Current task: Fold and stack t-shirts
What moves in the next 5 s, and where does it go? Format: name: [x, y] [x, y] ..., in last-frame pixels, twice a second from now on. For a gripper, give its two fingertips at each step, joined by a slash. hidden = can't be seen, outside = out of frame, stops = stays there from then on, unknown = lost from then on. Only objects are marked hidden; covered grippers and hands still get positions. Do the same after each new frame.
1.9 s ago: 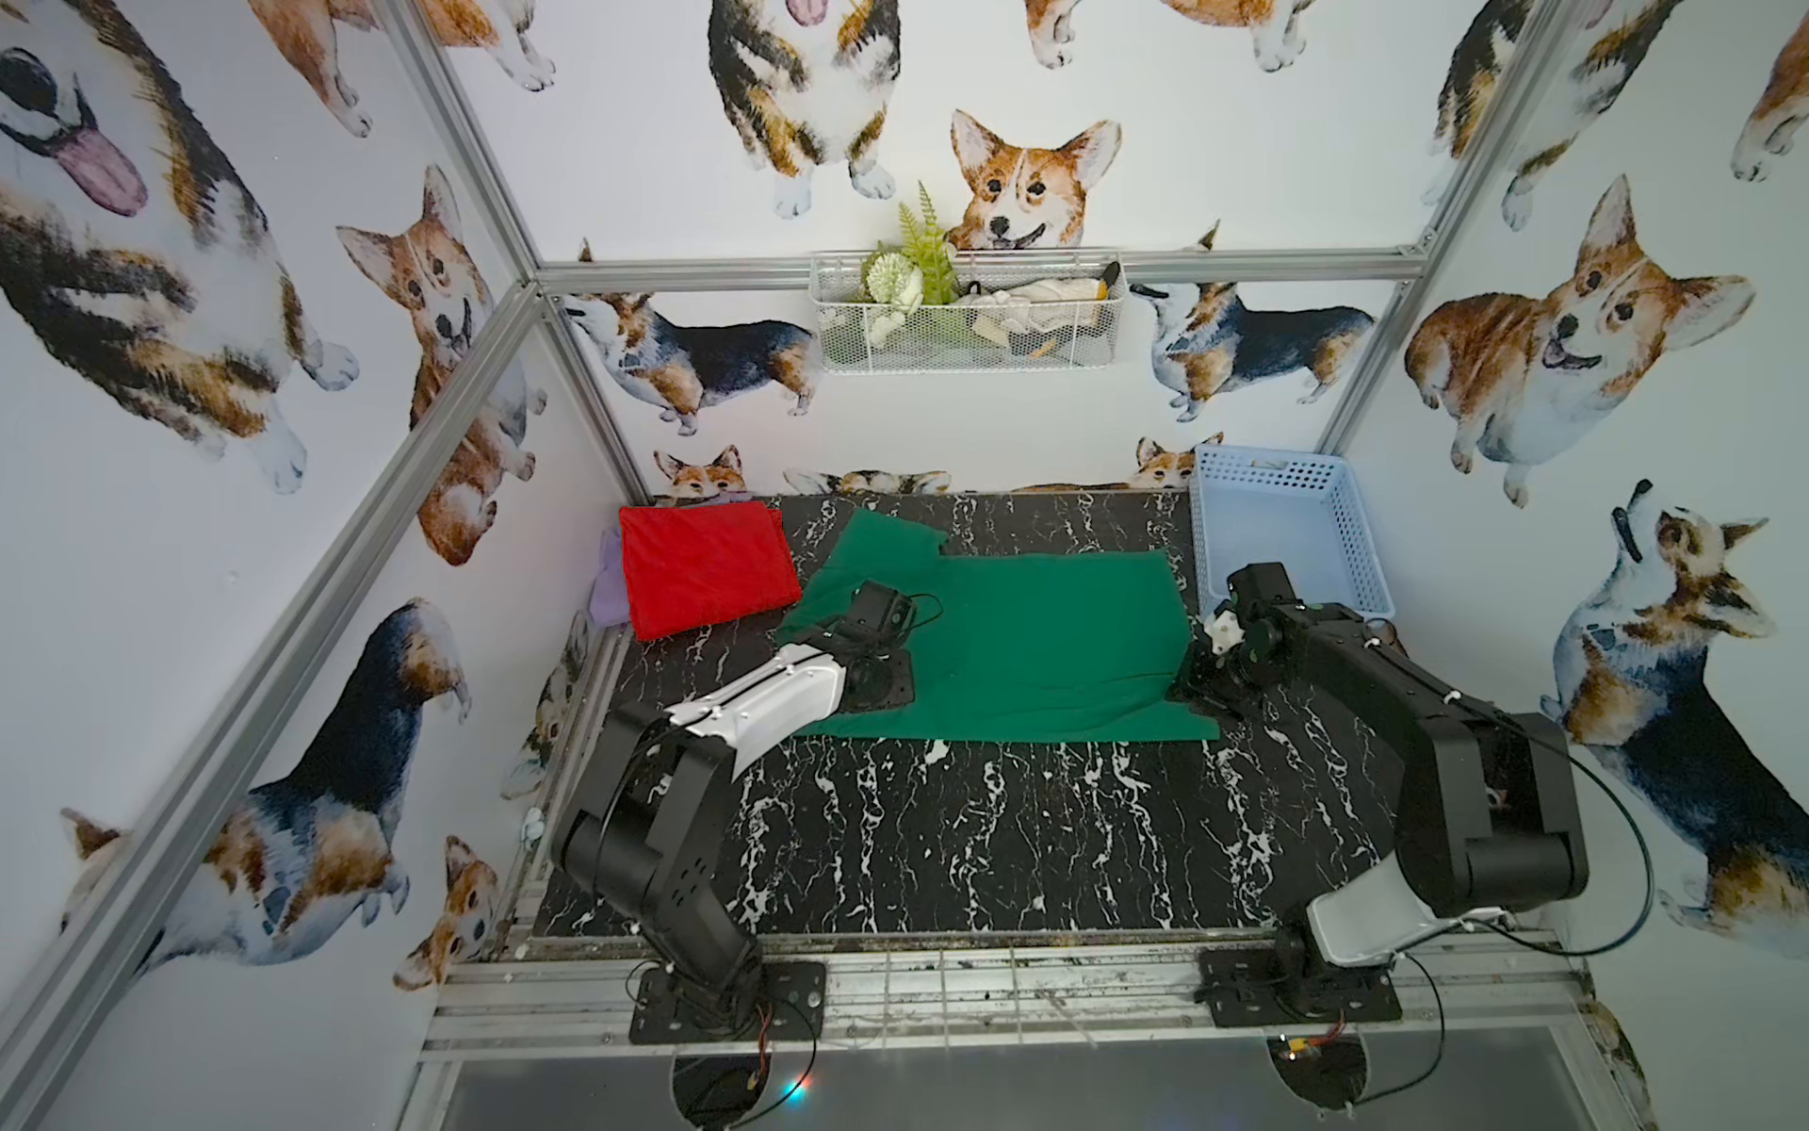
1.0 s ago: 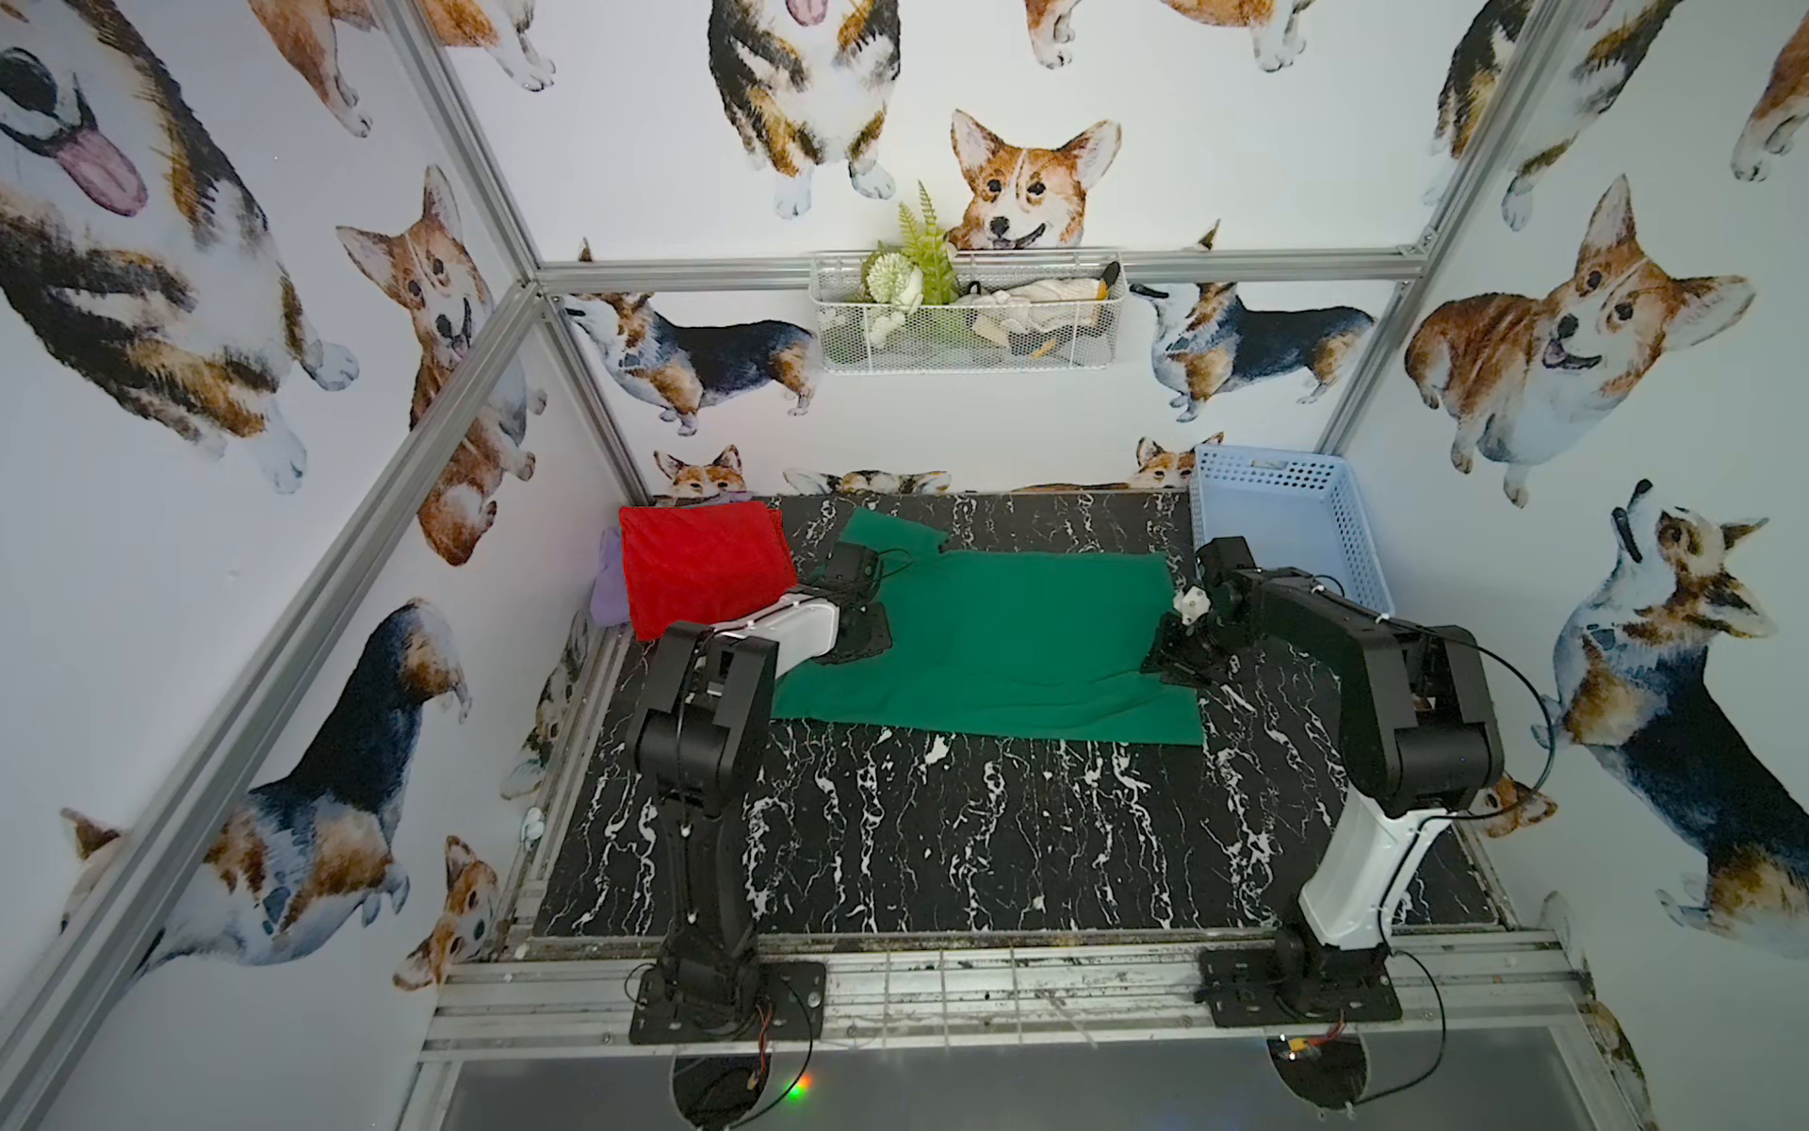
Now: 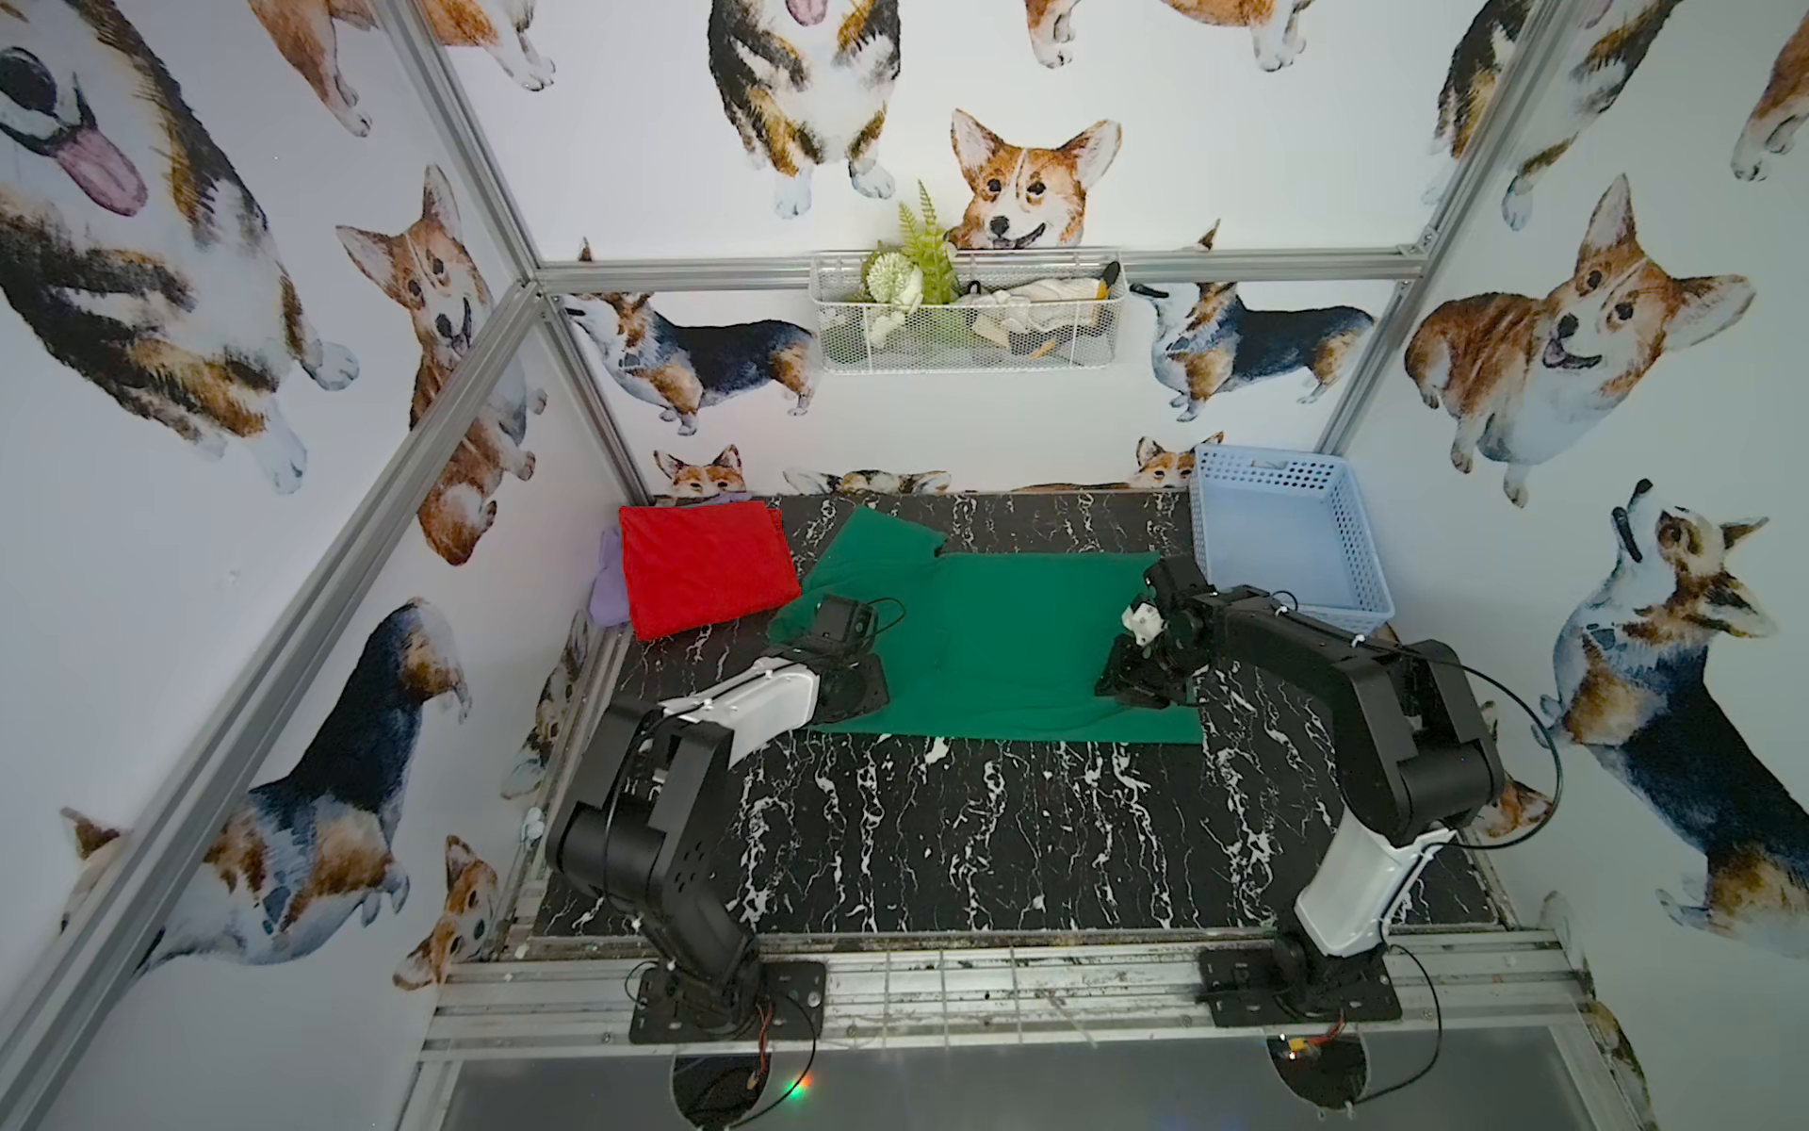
green t-shirt: [978, 642] [979, 643] [981, 648] [985, 653] [989, 658] [994, 669] [991, 691] [990, 711] [992, 728] stops
robot's left gripper: [856, 694]/[871, 690] [868, 709]/[882, 706] [845, 749]/[861, 745] [840, 686]/[857, 683] [833, 704]/[848, 700] [838, 730]/[853, 724] [854, 762]/[870, 756] [837, 799]/[855, 793] [834, 814]/[853, 808] [836, 728]/[863, 720] [839, 596]/[855, 592]
robot's right gripper: [1099, 690]/[1118, 698] [1093, 706]/[1111, 713] [1103, 718]/[1121, 726] [1106, 721]/[1124, 728] [1114, 730]/[1133, 737] [1121, 740]/[1140, 748] [1128, 754]/[1147, 762] [1134, 766]/[1154, 775] [1139, 777]/[1159, 786] [1149, 714]/[1173, 724] [1145, 608]/[1161, 614]

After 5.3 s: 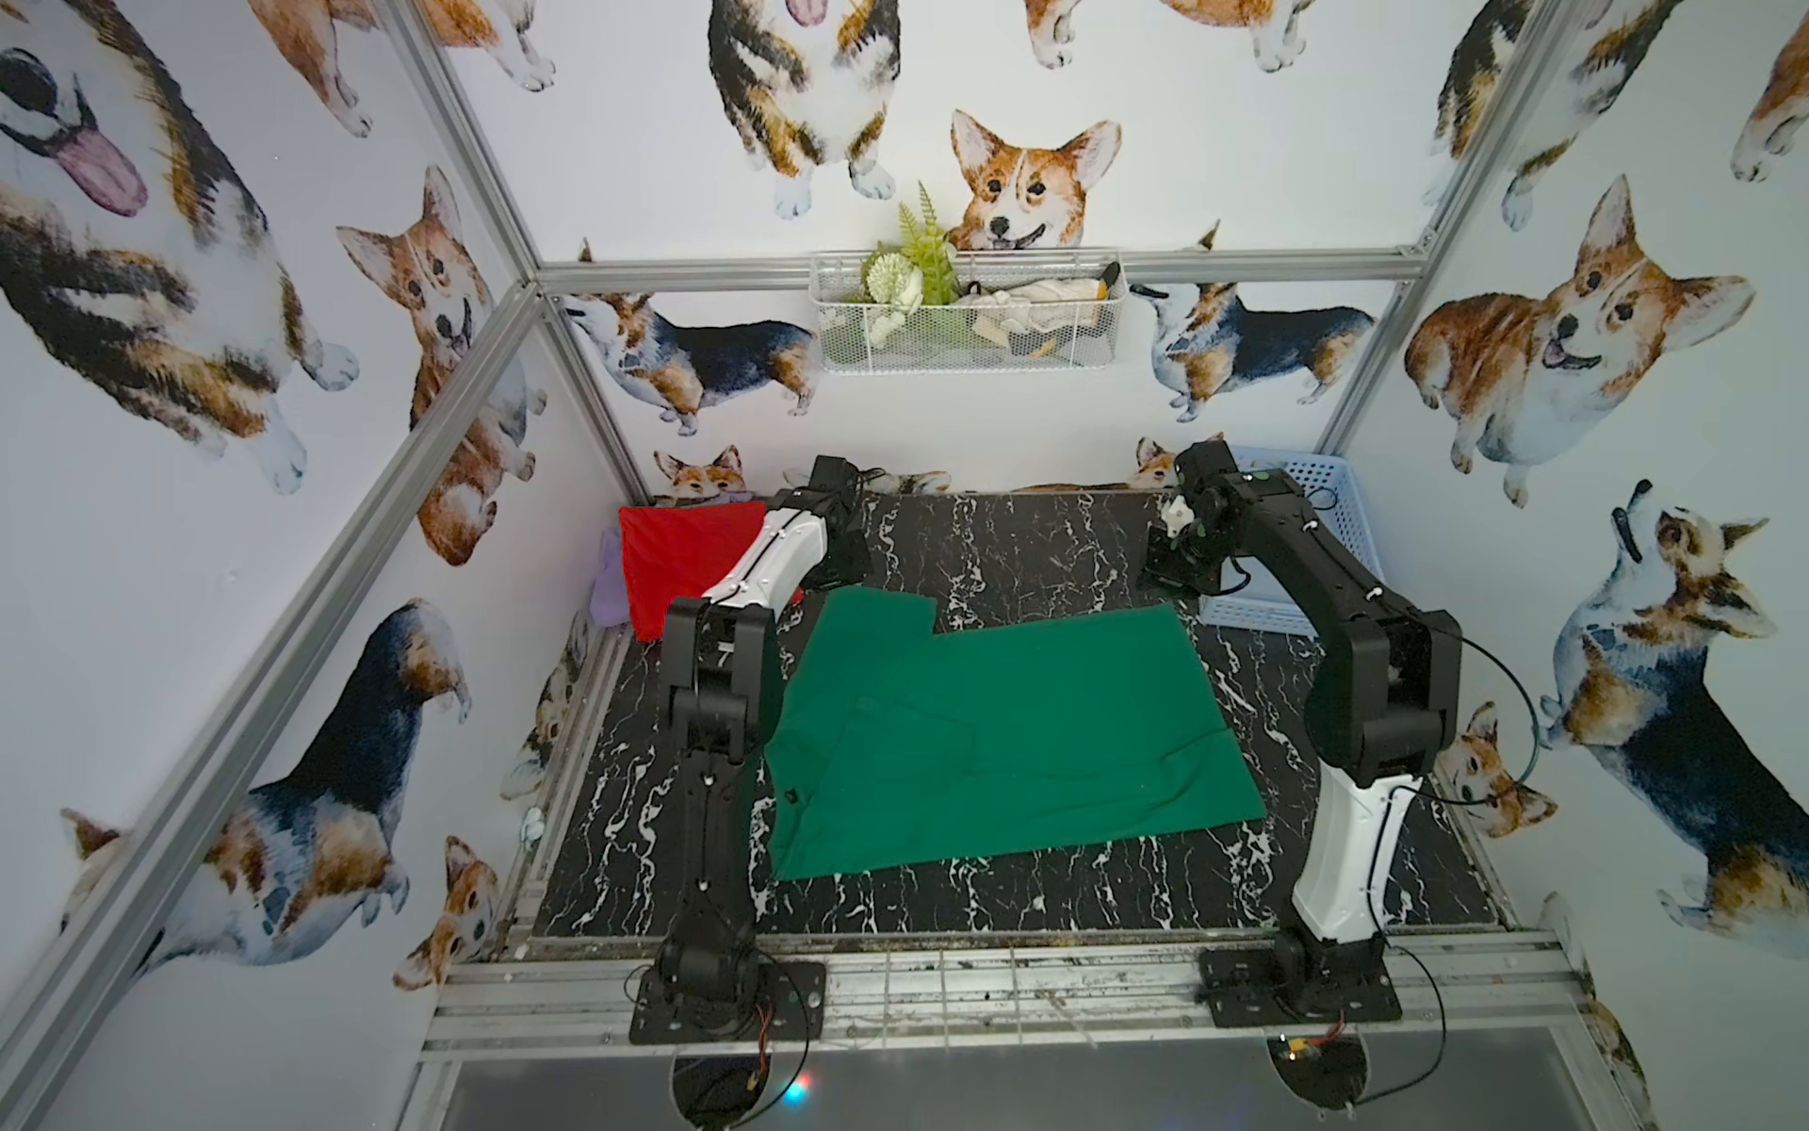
green t-shirt: [992, 738] [992, 738] [992, 738] [992, 738] [992, 738] [997, 743] [1002, 747] [1006, 755] [1008, 764] stops
robot's left gripper: [835, 579]/[850, 575] [833, 590]/[848, 587] [836, 593]/[836, 593] [837, 594]/[838, 594] [837, 594]/[838, 594] [836, 587]/[837, 586] [856, 633]/[858, 633] [858, 689]/[859, 689] [839, 721]/[841, 721] [820, 739]/[821, 739] [807, 756]/[808, 756]
robot's right gripper: [1137, 584]/[1154, 590] [1131, 582]/[1150, 587] [1141, 592]/[1163, 596] [1151, 604]/[1174, 607] [1160, 612]/[1162, 612] [1166, 610]/[1167, 610] [1169, 614]/[1171, 614] [1174, 648]/[1176, 648] [1188, 677]/[1189, 677] [1199, 690]/[1201, 690] [1205, 711]/[1217, 713]

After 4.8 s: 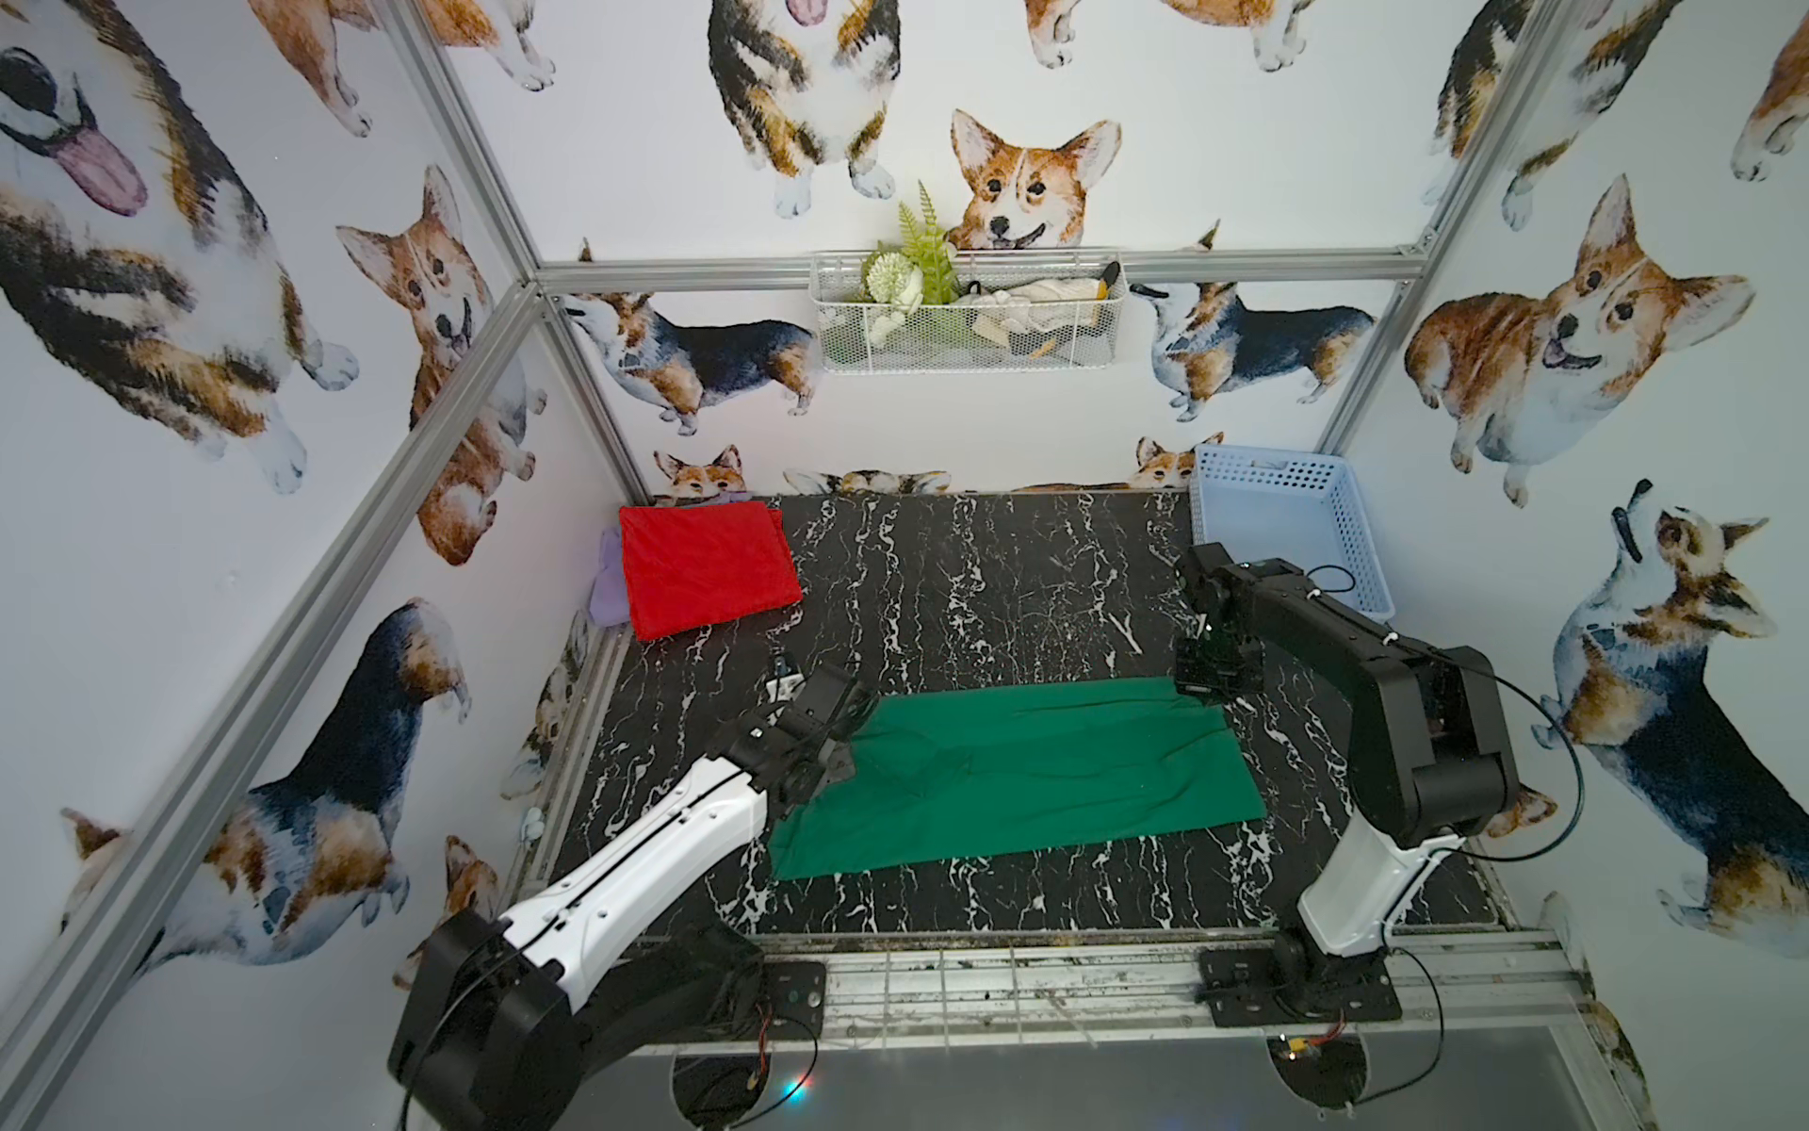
robot's left gripper: [809, 749]/[810, 749] [798, 756]/[811, 753] [807, 760]/[821, 757] [806, 774]/[822, 770] [809, 805]/[825, 801] [836, 744]/[852, 740] [854, 717]/[864, 715] [873, 783]/[886, 782] [865, 784]/[880, 783] [870, 787]/[873, 787] [861, 783]/[865, 782]
robot's right gripper: [1207, 700]/[1209, 700] [1206, 703]/[1226, 706] [1191, 697]/[1209, 700] [1183, 721]/[1200, 725] [1185, 712]/[1202, 717] [1171, 707]/[1185, 711] [1127, 719]/[1139, 723] stops

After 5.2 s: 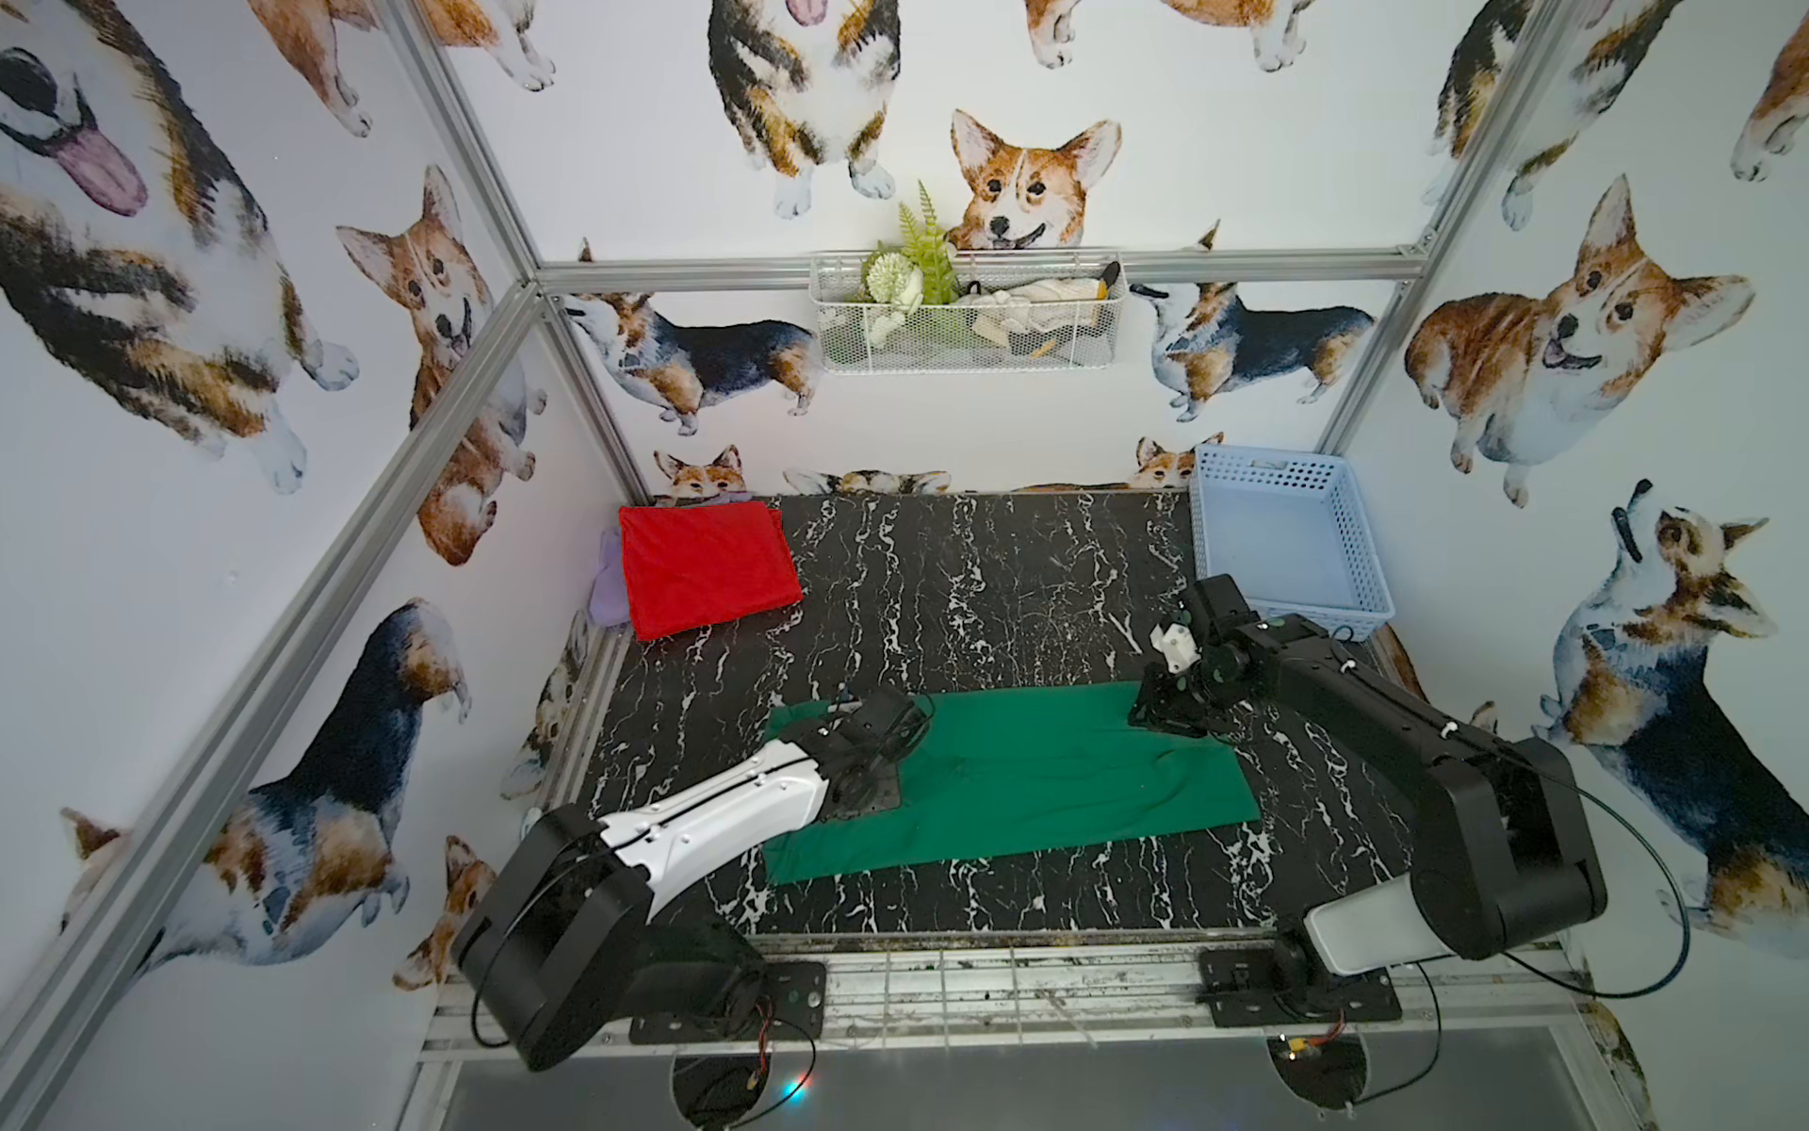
green t-shirt: [1001, 775] [1001, 775] [1001, 775] [1001, 776] [998, 781] [995, 786] [995, 782] [995, 777] [1001, 759] [1015, 723] [1032, 694]
robot's left gripper: [857, 787]/[865, 786] [855, 793]/[866, 792] [865, 795]/[866, 795] [864, 787]/[865, 786] [855, 810]/[857, 810] [851, 814]/[871, 811] [856, 790]/[878, 787] [878, 782]/[897, 780] [885, 747]/[902, 747] [905, 687]/[918, 688] [927, 626]/[938, 627]
robot's right gripper: [1130, 719]/[1147, 723] [1130, 719]/[1147, 724] [1131, 719]/[1148, 724] [1131, 721]/[1148, 726] [1132, 719]/[1149, 724] [1133, 727]/[1150, 732] [1105, 735]/[1121, 741] [1077, 740]/[1090, 746] [1085, 733]/[1099, 739] [1100, 747]/[1115, 753] [1109, 730]/[1125, 735]

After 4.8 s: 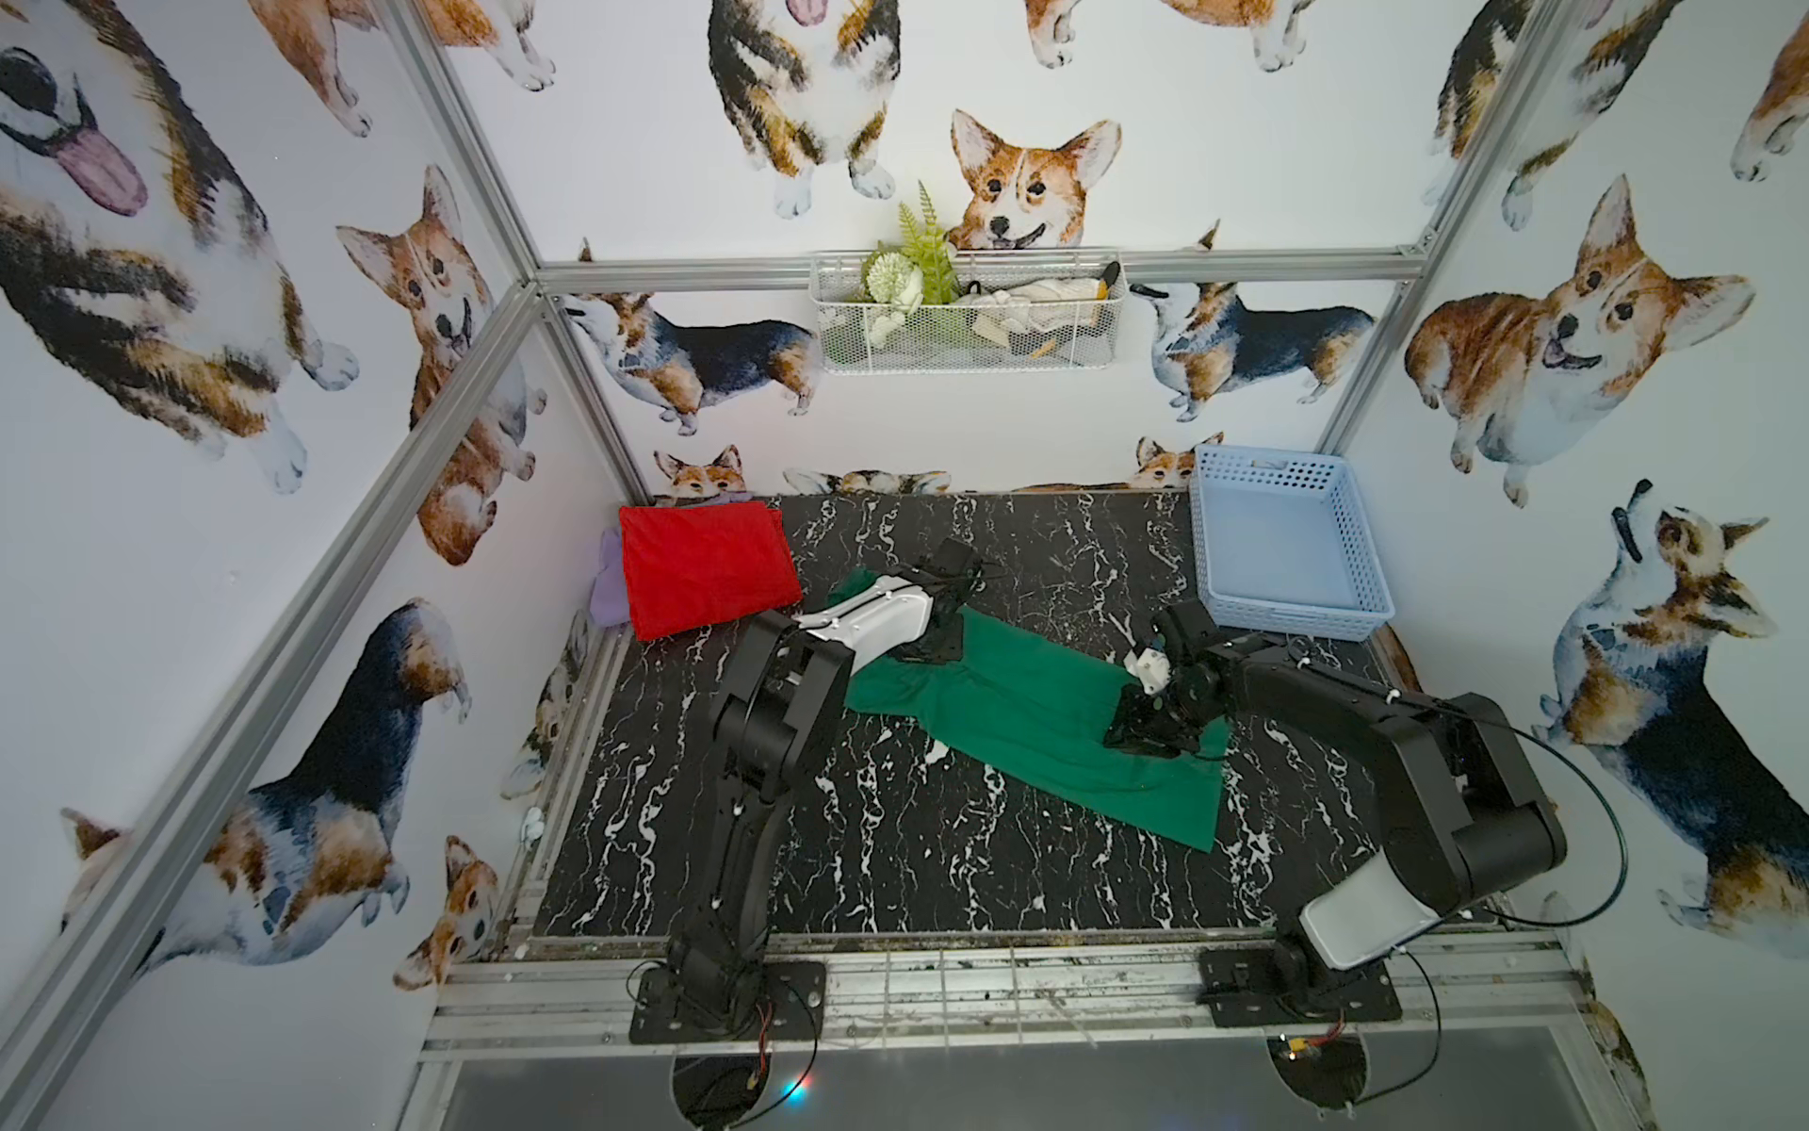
robot's left gripper: [918, 650]/[929, 651] [938, 602]/[949, 603] [960, 560]/[975, 560] [928, 560]/[943, 559] [897, 660]/[912, 658] [892, 668]/[910, 666] [898, 594]/[913, 592] [885, 601]/[900, 600] [905, 578]/[922, 575] [951, 556]/[967, 551] [926, 547]/[942, 544]
robot's right gripper: [1106, 742]/[1122, 746] [1115, 717]/[1132, 721] [1125, 706]/[1144, 710] [1149, 731]/[1169, 734] [1145, 761]/[1163, 763] [1113, 809]/[1131, 808] [1093, 825]/[1112, 824] [1088, 821]/[1107, 821] [1094, 815]/[1117, 814] [1101, 806]/[1124, 805] [1103, 800]/[1126, 800]

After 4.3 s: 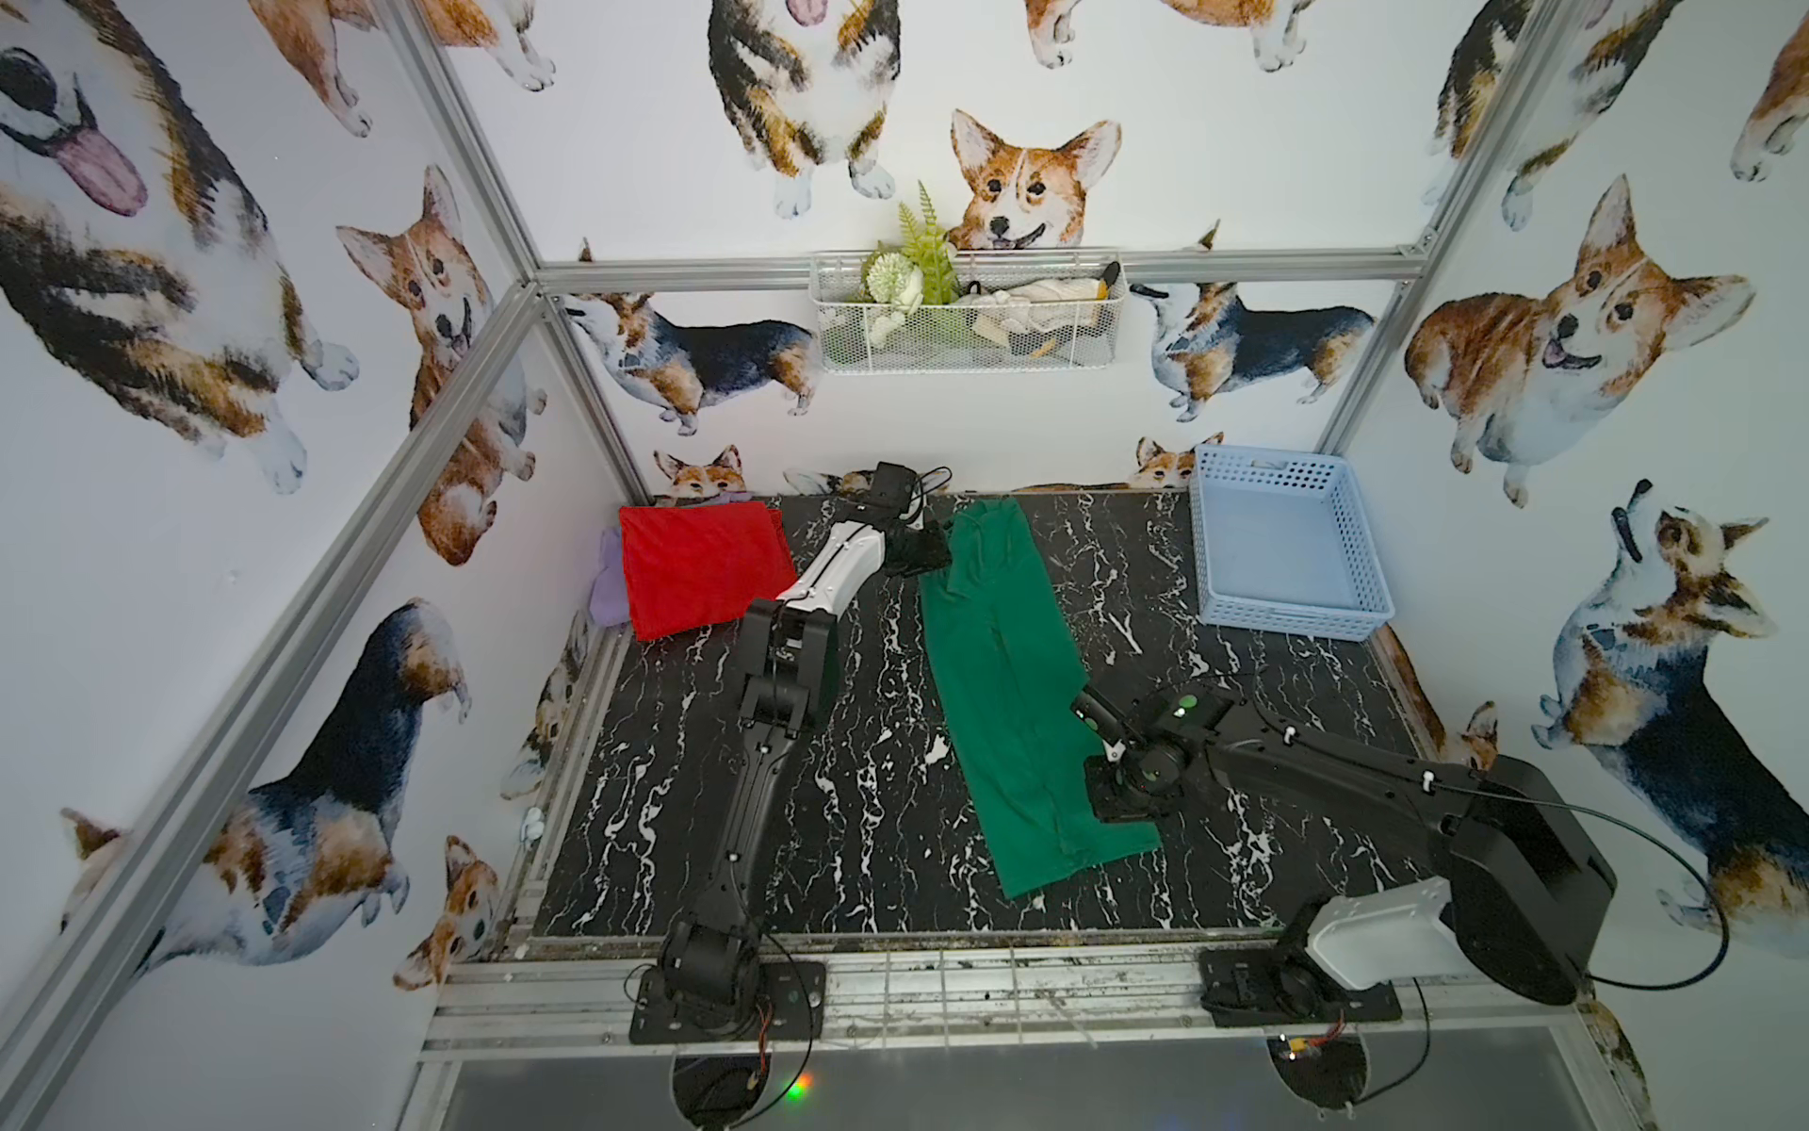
green t-shirt: [1023, 704] [1024, 703] [1025, 702] [1026, 701] [1026, 701] [1026, 700] [1026, 699] [1026, 698] [1022, 689] [1014, 658] [1010, 634]
robot's left gripper: [935, 562]/[952, 558] [950, 549]/[965, 545] [930, 622]/[945, 620] [961, 769]/[981, 770] [948, 875]/[972, 878] [1005, 876]/[1029, 880] [1013, 874]/[1037, 878] [1006, 879]/[1007, 880] [1013, 867]/[1015, 868] [980, 787]/[982, 787] [968, 695]/[970, 695]
robot's right gripper: [1097, 810]/[1120, 809] [1103, 801]/[1126, 801] [1111, 797]/[1136, 799] [1100, 805]/[1124, 807] [1121, 830]/[1153, 833] [1130, 835]/[1163, 838] [1132, 843]/[1163, 846] [1141, 849]/[1141, 849] [1131, 822]/[1133, 822] [1114, 749]/[1116, 749] [1089, 665]/[1091, 665]

